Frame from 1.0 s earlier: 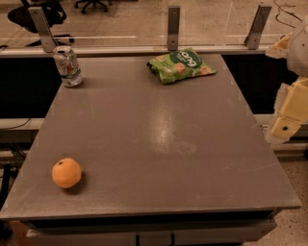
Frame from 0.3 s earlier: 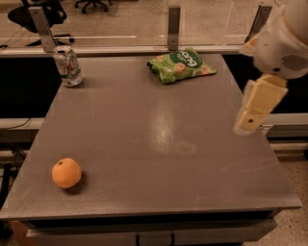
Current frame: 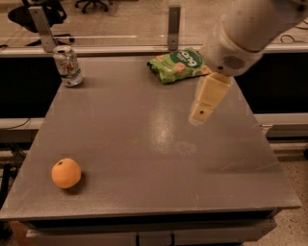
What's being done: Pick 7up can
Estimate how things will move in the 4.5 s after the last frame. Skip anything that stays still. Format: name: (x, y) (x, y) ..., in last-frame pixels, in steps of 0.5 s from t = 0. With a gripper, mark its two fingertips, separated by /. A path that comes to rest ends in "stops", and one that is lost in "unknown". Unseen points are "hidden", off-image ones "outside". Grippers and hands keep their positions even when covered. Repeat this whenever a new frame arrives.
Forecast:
silver and green 7up can: (68, 66) (68, 66) (68, 66) (68, 66) (68, 66) (68, 66) (68, 66) (68, 66) (64, 68) (77, 62)
robot gripper: (194, 122)/(201, 52) (148, 113)/(157, 55) (131, 111)/(142, 56) (114, 100)/(128, 53) (93, 84)/(109, 49) (80, 79)/(94, 51) (67, 77)/(78, 51) (56, 79)/(67, 53) (51, 73)/(57, 59) (64, 65)/(70, 52)

